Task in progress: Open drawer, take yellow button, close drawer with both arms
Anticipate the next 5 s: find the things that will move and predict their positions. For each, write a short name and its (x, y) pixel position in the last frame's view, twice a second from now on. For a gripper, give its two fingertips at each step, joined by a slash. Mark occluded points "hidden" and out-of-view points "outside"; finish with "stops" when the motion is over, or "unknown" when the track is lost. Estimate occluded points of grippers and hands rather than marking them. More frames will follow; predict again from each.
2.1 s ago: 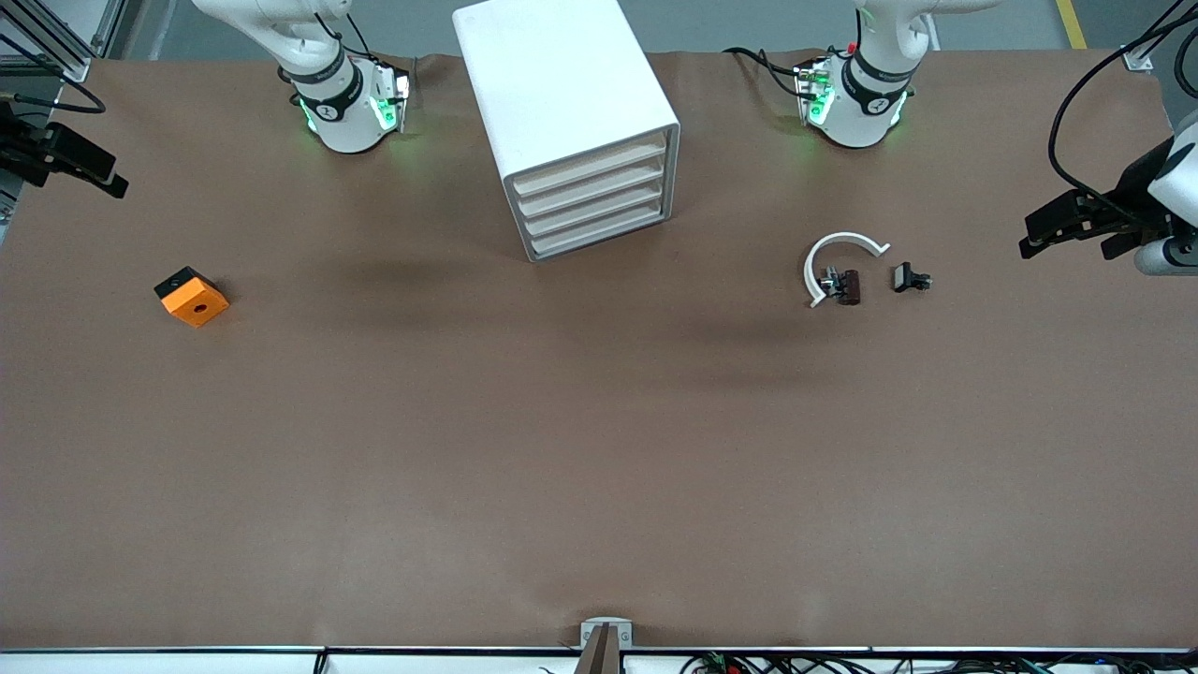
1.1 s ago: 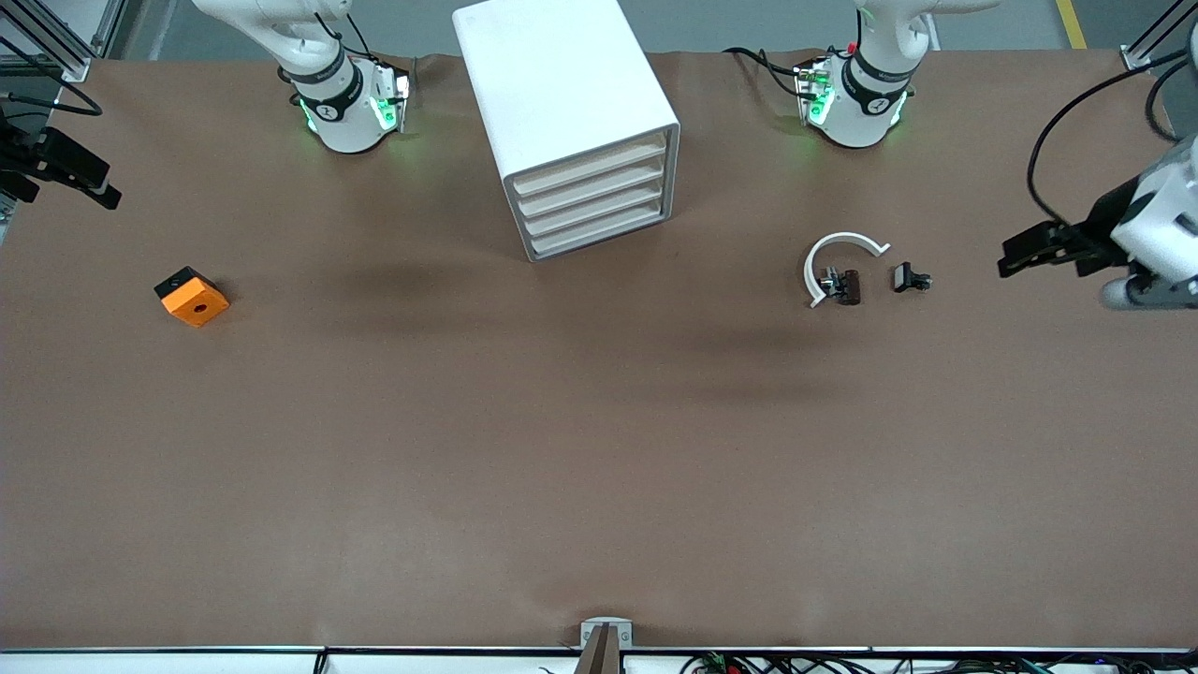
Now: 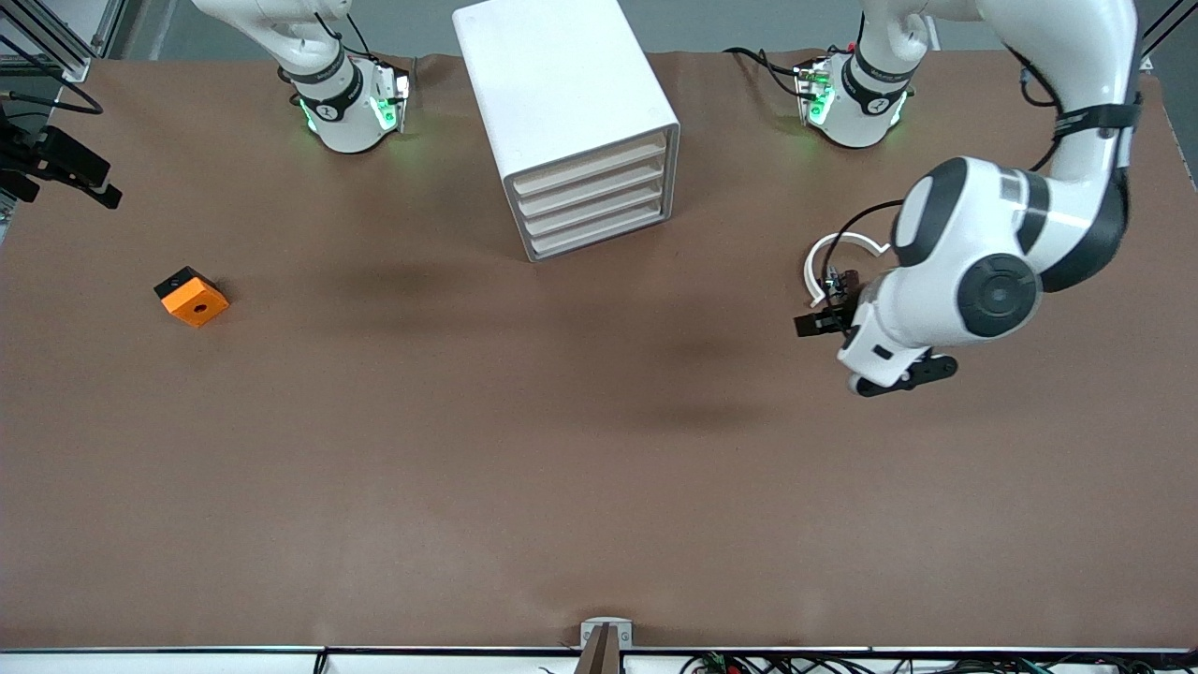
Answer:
white drawer: (567, 92) (567, 92) (567, 92) (567, 92) (567, 92) (567, 92) (567, 92) (567, 92) (567, 92) (567, 92) (583, 135)
robot's left gripper: (805, 324)/(863, 309) (749, 327)/(794, 293) (714, 306)/(744, 256) (699, 278)/(710, 228) (668, 217)/(677, 175) (649, 188)/(655, 160) (647, 167)/(650, 146) (639, 149)/(641, 137) (633, 139)/(634, 136) (633, 140)/(633, 137) (646, 165)/(646, 162)
robot's right gripper: (38, 195)/(115, 202) (38, 195)/(115, 202) (38, 195)/(115, 202) (38, 195)/(115, 201) (38, 195)/(115, 201) (39, 195)/(116, 201) (44, 196)/(120, 202) (44, 196)/(120, 202) (45, 196)/(121, 202) (51, 199)/(126, 205) (82, 236)/(153, 242)

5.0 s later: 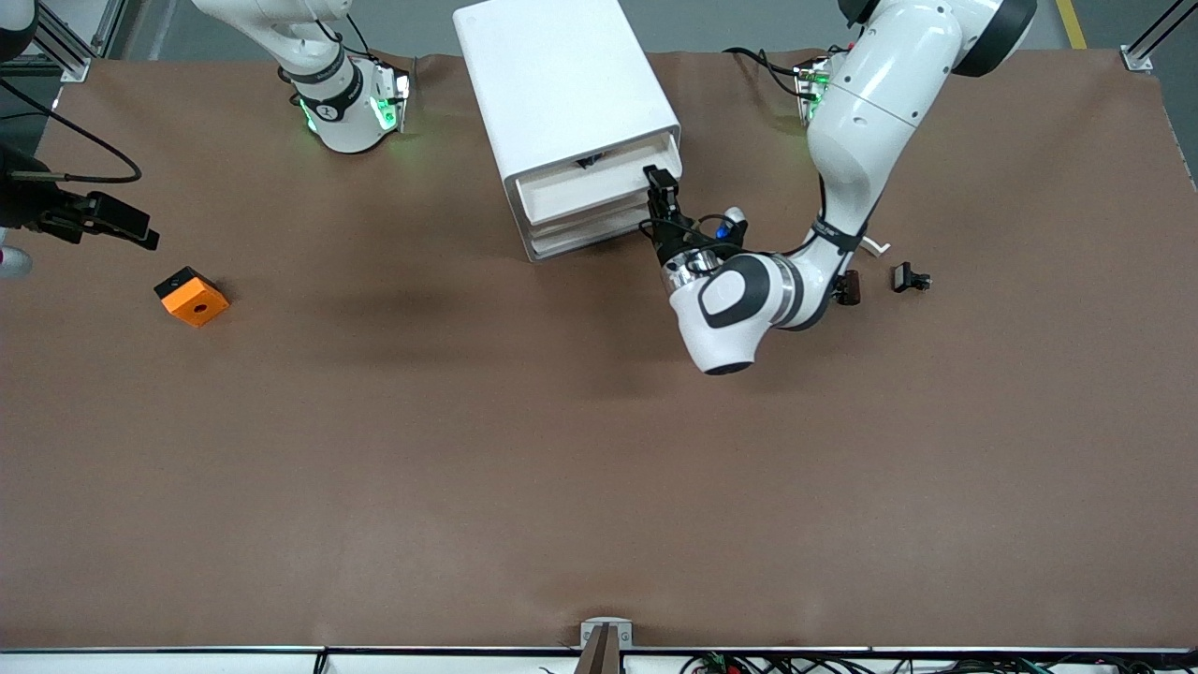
white drawer: (584, 137) (596, 163) (609, 194) (614, 212) stops
yellow button with black body: (593, 152) (607, 174) (621, 201) (629, 219) stops
robot's left gripper: (646, 166)/(647, 164) (661, 196)/(662, 193) (676, 226)/(676, 223) (682, 245)/(683, 238) (684, 267)/(690, 234) (684, 288)/(699, 242) (694, 298)/(724, 250) (716, 327)/(757, 288) (719, 366)/(767, 336) (691, 375)/(742, 349) (687, 372)/(739, 348)
robot's right gripper: (82, 236)/(153, 242) (73, 262)/(140, 268) (133, 254)/(193, 278) (296, 232)/(342, 275) (445, 192)/(477, 243) (516, 224)/(540, 276) (568, 216)/(598, 263) (593, 197)/(626, 240) (611, 201)/(646, 241) (610, 209)/(644, 243) (611, 221)/(634, 243)

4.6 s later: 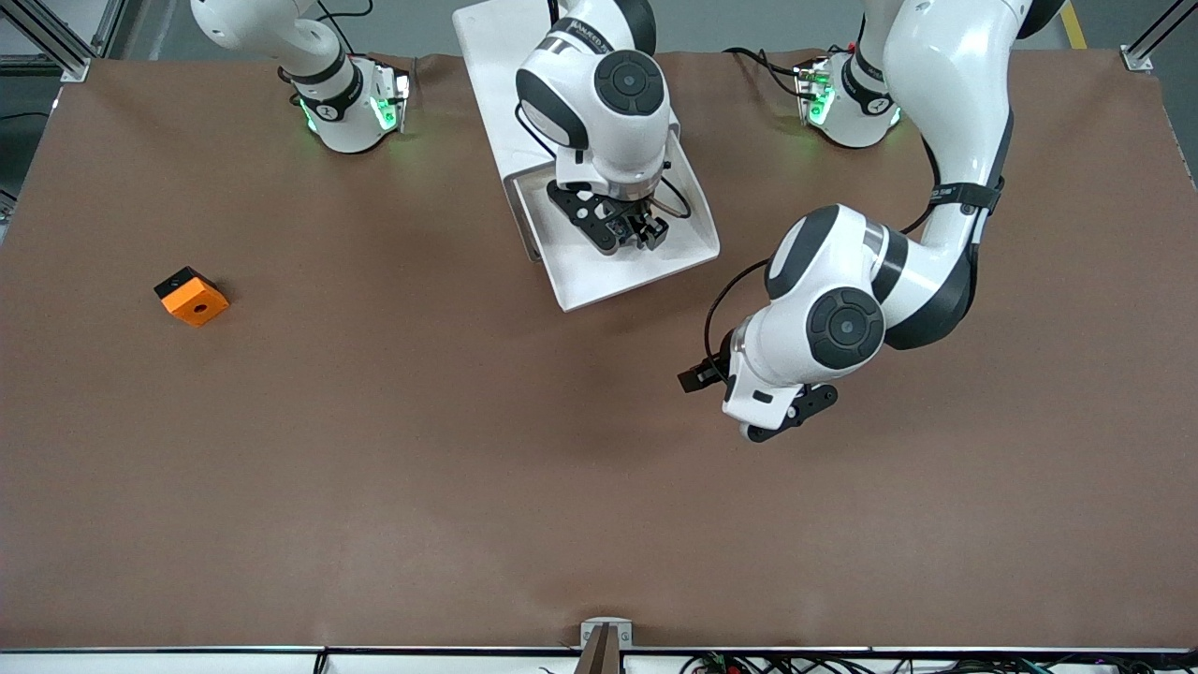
white drawer: (614, 213) (614, 213) (614, 213) (614, 213) (614, 213) (609, 206) (601, 192) (589, 163) (577, 125) (569, 99) (568, 96)
yellow button with black body: (627, 221) (627, 221) (619, 223) (530, 224) (343, 254) (225, 310) (207, 355) (220, 381) (235, 402) (245, 406) (245, 406)
robot's left gripper: (692, 376)/(743, 350) (686, 372)/(739, 348) (683, 369)/(735, 345) (661, 355)/(714, 334) (629, 326)/(681, 307) (610, 307)/(662, 287) (596, 290)/(647, 271) (575, 263)/(625, 243) (557, 232)/(606, 211) (550, 215)/(599, 195) (547, 205)/(595, 184)
robot's right gripper: (610, 211)/(642, 243) (612, 223)/(632, 242) (606, 226)/(623, 243) (536, 227)/(558, 244) (321, 262)/(349, 275) (168, 332)/(195, 339) (183, 369)/(207, 374) (206, 393)/(227, 398) (222, 411)/(243, 415) (229, 416)/(249, 420) (208, 414)/(255, 420)

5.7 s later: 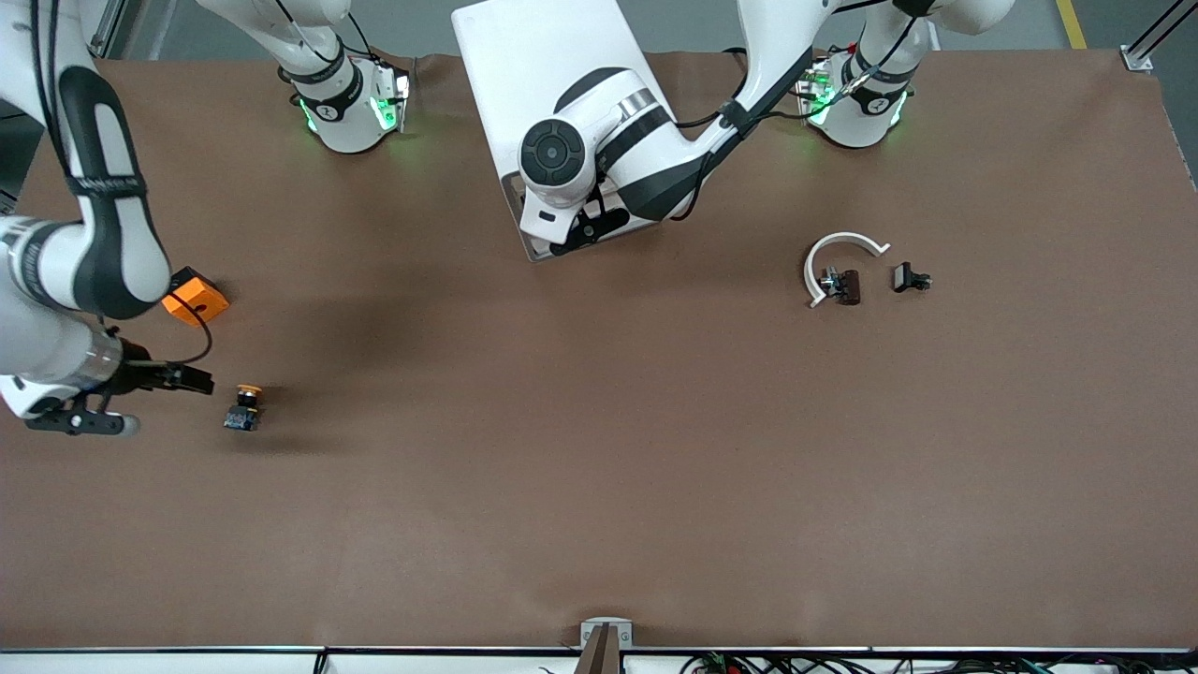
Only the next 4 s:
robot's left gripper: (546, 203)/(593, 180) (559, 235)/(605, 207) (642, 296)/(696, 270) (775, 276)/(840, 257) (886, 233)/(958, 224) (969, 223)/(1041, 224) (1010, 252)/(1086, 252) (1025, 251)/(1102, 248) (1023, 242)/(1100, 240)
robot's right gripper: (153, 386)/(207, 390) (75, 323)/(139, 328) (37, 297)/(107, 303) (37, 260)/(112, 266) (16, 249)/(94, 256) (8, 232)/(87, 239) outside/(55, 175) (9, 173)/(86, 178) (21, 180)/(95, 186)

